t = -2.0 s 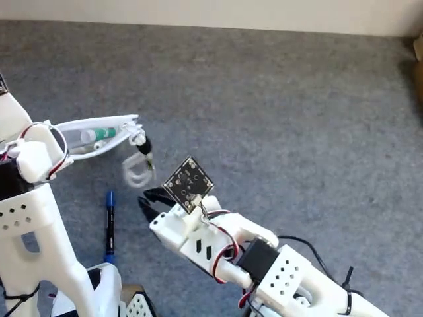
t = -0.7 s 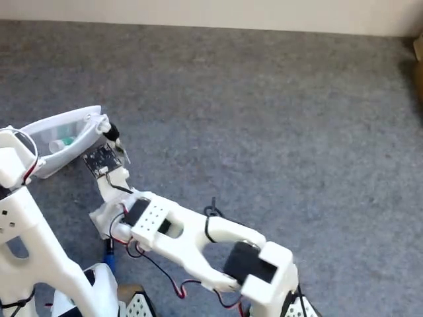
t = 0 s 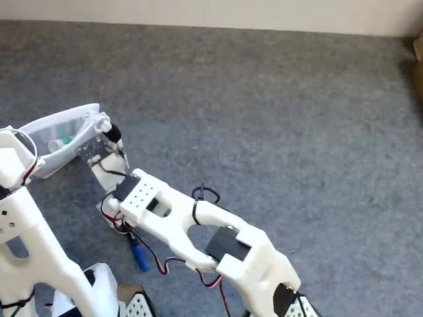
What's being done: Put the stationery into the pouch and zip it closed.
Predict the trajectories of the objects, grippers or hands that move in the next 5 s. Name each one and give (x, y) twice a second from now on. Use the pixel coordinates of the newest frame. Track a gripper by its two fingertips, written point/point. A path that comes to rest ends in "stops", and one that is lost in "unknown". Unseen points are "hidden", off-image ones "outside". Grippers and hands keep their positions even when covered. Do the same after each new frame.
blue and black marker: (128, 236) (165, 242) (169, 246) (190, 256) (202, 260) (173, 226) (152, 199) (131, 172) (135, 122) (152, 98) (144, 117)
translucent zipper pouch: (57, 139) (61, 140) (62, 140) (63, 140) (93, 134) (111, 137) stops
left gripper: (22, 156)/(26, 161) (24, 155)/(28, 160) (26, 154)/(29, 159) (26, 154)/(30, 159) (54, 144)/(57, 149) (71, 140)/(73, 145) stops
right gripper: (115, 219)/(122, 215) (144, 231)/(149, 225) (149, 234)/(155, 228) (169, 246)/(174, 240) (180, 248)/(184, 242) (163, 223)/(170, 217) (140, 196)/(150, 188) (115, 168)/(129, 157) (128, 109)/(147, 100) (148, 84)/(167, 80) (142, 103)/(160, 98)

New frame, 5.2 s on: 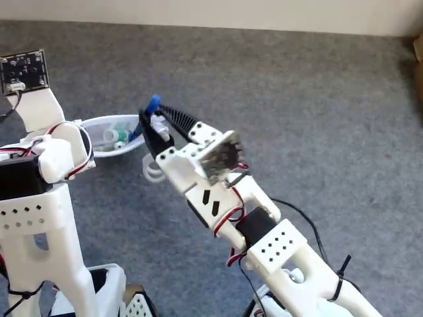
blue and black marker: (140, 125) (128, 155) (117, 153) stops
translucent zipper pouch: (113, 136) (116, 149) (118, 146) stops
right gripper: (140, 110)/(158, 106) (131, 157)/(139, 141) (132, 184)/(150, 148) (146, 189)/(169, 154) (155, 178)/(181, 148) (157, 168)/(183, 141) (159, 157)/(185, 134) (160, 156)/(179, 137) (161, 155)/(177, 139) (162, 153)/(176, 139) (166, 168)/(178, 156)

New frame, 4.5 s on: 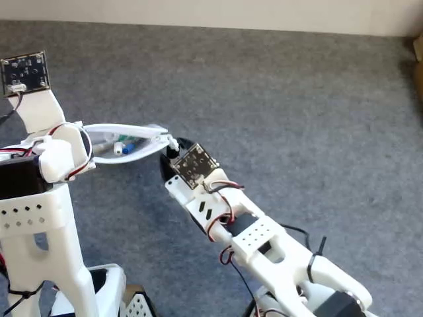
blue and black marker: (116, 151) (116, 153) (115, 155) (120, 157) (138, 161) (174, 170) hidden hidden (228, 176) (235, 172) hidden
translucent zipper pouch: (118, 143) (119, 146) (120, 149) (127, 152) (146, 154) (182, 154) (223, 164) (231, 185) (235, 179) (246, 173) (261, 166)
left gripper: (75, 142)/(77, 147) (75, 142)/(77, 148) (75, 143)/(77, 148) (85, 143)/(86, 148) (115, 141)/(115, 146) (165, 142)/(167, 153) (212, 149)/(231, 182) (209, 139)/(233, 183) (178, 133)/(206, 173) (176, 143)/(190, 181) (197, 157)/(207, 200)
right gripper: (162, 153)/(176, 139) (166, 168)/(178, 156) (171, 184)/(180, 173) (177, 201)/(184, 192) (183, 221)/(190, 213) (185, 237)/(192, 229) (186, 238)/(192, 230) (192, 237)/(199, 229) (211, 225)/(219, 217) (237, 209)/(246, 200) (251, 198)/(260, 189)

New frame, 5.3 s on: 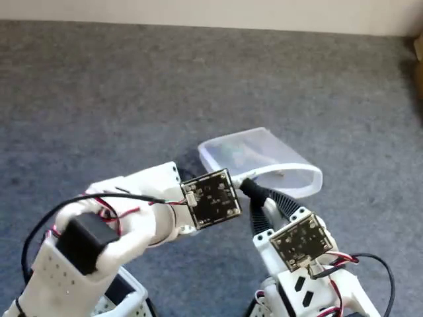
blue and black marker: (255, 170) (258, 172) (258, 172) (250, 159) (242, 156) (234, 155) (218, 159) (208, 167) (199, 170) (191, 166) (186, 164)
translucent zipper pouch: (260, 165) (261, 164) (261, 163) (255, 152) (245, 151) (235, 152) (218, 156) (205, 166) (198, 167) (194, 162) (192, 158)
left gripper: (203, 171)/(215, 207) (219, 165)/(231, 195) (229, 166)/(236, 182) (229, 167)/(233, 173) (219, 167)/(222, 172) (206, 167)/(210, 172) (189, 173)/(193, 178) (177, 185)/(181, 189) (169, 189)/(174, 193) (165, 186)/(170, 189) (162, 183)/(167, 186)
right gripper: (251, 196)/(260, 188) (251, 194)/(260, 186) (251, 194)/(260, 186) (251, 193)/(261, 184) (259, 184)/(269, 176) (268, 174)/(279, 165) (272, 170)/(282, 162) (272, 167)/(281, 161) (261, 177)/(275, 164) (227, 207)/(253, 174) (195, 228)/(225, 185)

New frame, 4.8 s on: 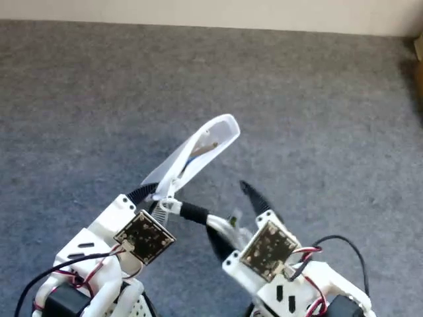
blue and black marker: (186, 164) (186, 164) (185, 164) (179, 165) (183, 165) (186, 164) (192, 166) (193, 163) (195, 160) hidden hidden
left gripper: (162, 184)/(167, 187) (163, 182)/(168, 186) (162, 181)/(167, 185) (159, 179)/(165, 183) (163, 181)/(168, 185) (164, 181)/(170, 186) (164, 178)/(176, 185) (172, 170)/(186, 181) (184, 175)/(190, 180) (184, 178)/(189, 183) (184, 182)/(189, 186)
right gripper: (206, 225)/(240, 181) (178, 232)/(202, 190) (167, 220)/(187, 188) (166, 211)/(181, 195) (177, 199)/(190, 187) (198, 184)/(211, 171) (195, 192)/(208, 179) (196, 192)/(210, 182) (196, 192)/(210, 182) (204, 188)/(218, 178) (212, 184)/(226, 174)

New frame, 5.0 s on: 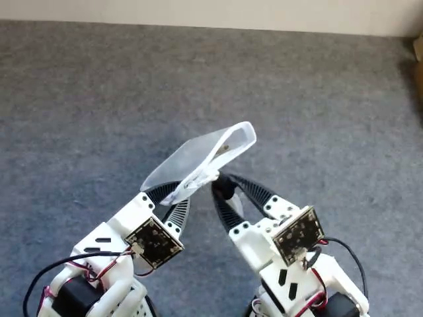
right gripper: (212, 184)/(226, 174) (261, 154)/(268, 152) (234, 185)/(247, 169) (201, 221)/(223, 190) (188, 211)/(206, 188) (200, 194)/(208, 187) (218, 179)/(226, 172) (236, 163)/(244, 157) (253, 153)/(262, 146) (268, 147)/(278, 140) (280, 144)/(290, 138)

